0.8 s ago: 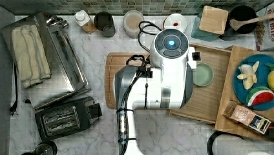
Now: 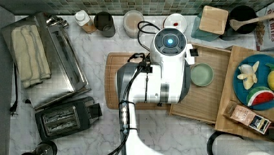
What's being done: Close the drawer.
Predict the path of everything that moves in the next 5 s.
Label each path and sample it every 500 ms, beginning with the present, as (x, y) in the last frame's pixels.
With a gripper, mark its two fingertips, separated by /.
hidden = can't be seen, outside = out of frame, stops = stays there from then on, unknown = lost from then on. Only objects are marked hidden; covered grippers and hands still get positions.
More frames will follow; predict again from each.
wooden drawer with black handle: (200, 82) (200, 82) (200, 82) (200, 82) (200, 82) (200, 82) (200, 82) (201, 82) (204, 83) (209, 84) (222, 87)
small green bowl: (202, 75) (202, 75) (202, 75) (202, 75) (202, 75) (202, 75) (202, 75) (202, 75) (205, 76) (207, 76) hidden
gripper: (164, 69)/(161, 67) (157, 63)/(153, 60) (153, 60)/(149, 59) (153, 65)/(150, 63) (149, 72)/(146, 71) (149, 70)/(146, 69) (158, 68)/(154, 68) (168, 70)/(165, 69) (171, 72)/(167, 71) (174, 73)/(171, 72) (192, 77)/(188, 77)

